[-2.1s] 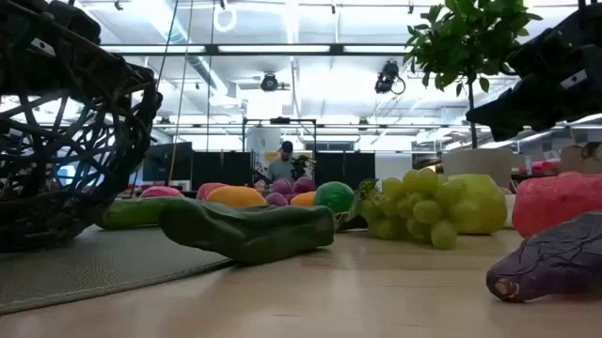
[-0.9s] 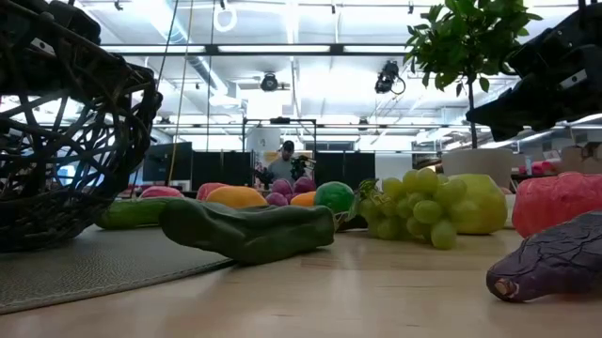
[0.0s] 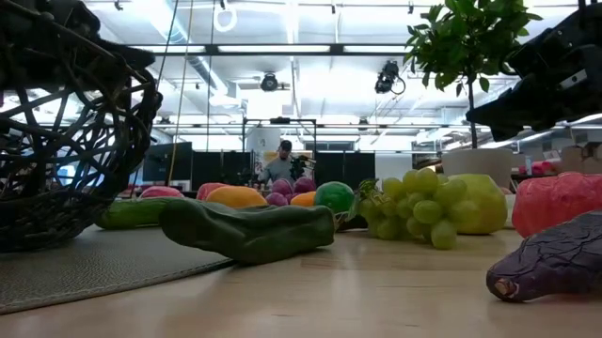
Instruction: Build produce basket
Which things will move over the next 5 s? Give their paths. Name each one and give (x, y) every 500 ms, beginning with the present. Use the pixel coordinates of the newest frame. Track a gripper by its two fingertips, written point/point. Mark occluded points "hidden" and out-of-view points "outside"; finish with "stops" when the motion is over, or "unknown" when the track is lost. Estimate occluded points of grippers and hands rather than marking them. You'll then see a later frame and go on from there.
robot's left gripper: (154, 58)/(153, 57) (161, 38)/(160, 36) outside (231, 27)/(232, 26) (235, 28)/(236, 27) (167, 103)/(185, 98) (136, 141)/(158, 144) (133, 168)/(157, 169) (127, 186)/(150, 187) (125, 201)/(150, 202) (127, 202)/(146, 203)
robot's right gripper: (465, 119)/(464, 120) (462, 112)/(461, 112) (452, 21)/(451, 22) outside outside outside (372, 51)/(385, 72) (364, 60)/(383, 89) stops

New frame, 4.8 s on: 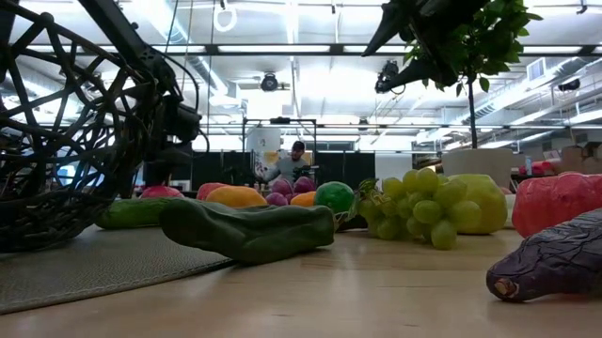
robot's left gripper: (126, 202)/(149, 203) (128, 203)/(145, 204) (132, 204)/(142, 205) (129, 201)/(137, 201) (147, 151)/(154, 150) (153, 139)/(160, 136) (132, 172)/(144, 168) (138, 191)/(147, 189) (138, 187)/(145, 185) (154, 172)/(163, 168) (130, 186)/(137, 182)

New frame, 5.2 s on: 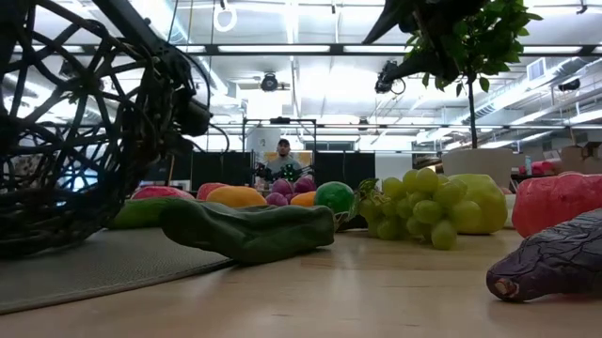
dark wicker basket: (68, 133) (68, 133) (68, 133) (69, 130) (71, 127) (71, 125) (70, 124) (70, 124) (82, 127) (96, 130) (99, 133)
green cucumber: (157, 212) (157, 212) (157, 212) (160, 212) (167, 212) stops
robot's left gripper: (129, 187)/(134, 186) (123, 168)/(130, 162) (139, 174)/(136, 183) (148, 194)/(144, 199) (147, 197)/(144, 200) (139, 197)/(135, 199) (140, 178)/(142, 179) (124, 190)/(128, 188) (131, 199)/(134, 202) (148, 199)/(149, 205) (146, 205)/(147, 210)

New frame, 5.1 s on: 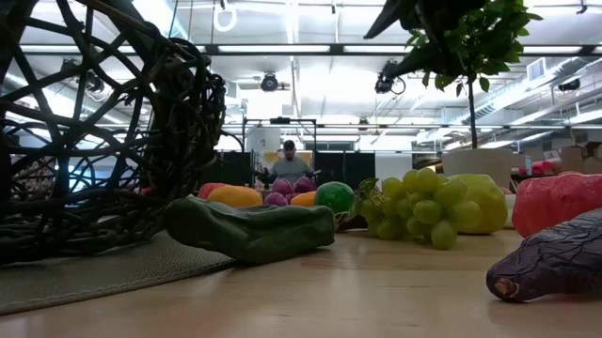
yellow-green pear: (473, 204) (473, 204) (473, 204) (473, 204) (471, 203) (462, 198) (405, 155) (284, 64) (188, 51) hidden hidden
robot's left gripper: (147, 205)/(148, 210) (142, 204)/(144, 209) (141, 173)/(151, 173) (160, 115)/(180, 98) (194, 76)/(215, 46) (195, 65)/(215, 31) (198, 40)/outside (218, 13)/outside (211, 7)/outside (210, 5)/outside (188, 34)/outside
robot's right gripper: (366, 43)/(386, 78) (377, 65)/(400, 95) (453, 155)/(479, 163) (473, 155)/(495, 172) (457, 165)/(486, 187) (446, 194)/(483, 217) (400, 114)/(431, 155) outside/(282, 50) outside/(209, 54) (215, 27)/(235, 97) (354, 125)/(354, 155)

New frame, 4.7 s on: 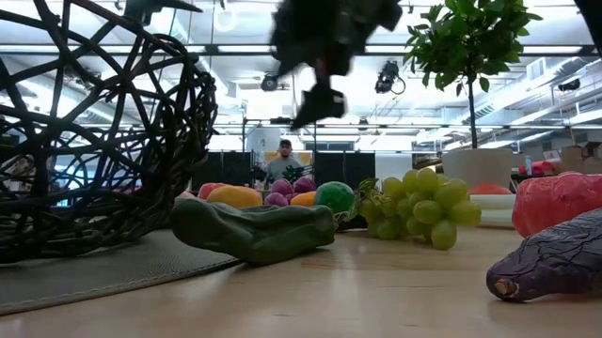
robot's left gripper: (203, 12)/outside (172, 55)/(191, 22) (167, 65)/(189, 38) (172, 61)/(195, 32) (174, 65)/(198, 37) (174, 65)/(199, 37) (180, 61)/(204, 31) outside outside outside outside
robot's right gripper: (280, 78)/(294, 127) (393, 161)/(386, 180) (459, 196)/(440, 208) (450, 212)/(433, 220) (417, 203)/(398, 211) (414, 206)/(391, 213) (412, 208)/(407, 210) (366, 73)/(366, 82) outside outside outside

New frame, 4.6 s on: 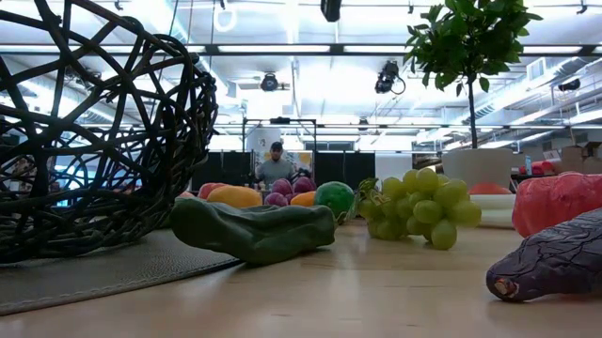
dark wicker basket: (94, 131) (94, 131) (94, 131) (94, 131) (94, 132) (94, 133) (94, 133) (94, 133) (89, 132) (81, 131) (79, 131)
smooth dark eggplant: hidden hidden hidden (92, 8) (97, 72) (102, 136) (105, 175) (105, 175) (94, 177) (73, 178) (66, 178)
robot's left gripper: outside outside outside (133, 16)/outside (112, 28)/outside (191, 19)/outside (207, 68)/(215, 27) (209, 100)/(208, 61) (207, 121)/(211, 95) (183, 97)/(190, 70) (190, 125)/(204, 115)
robot's right gripper: outside outside outside/(301, 21) (310, 26)/(316, 48) (319, 44)/(328, 64) (391, 36)/(398, 56) (427, 44)/(438, 61) (421, 51)/(434, 70) (428, 50)/(438, 69) (461, 63)/(461, 77) (457, 64)/(461, 77)

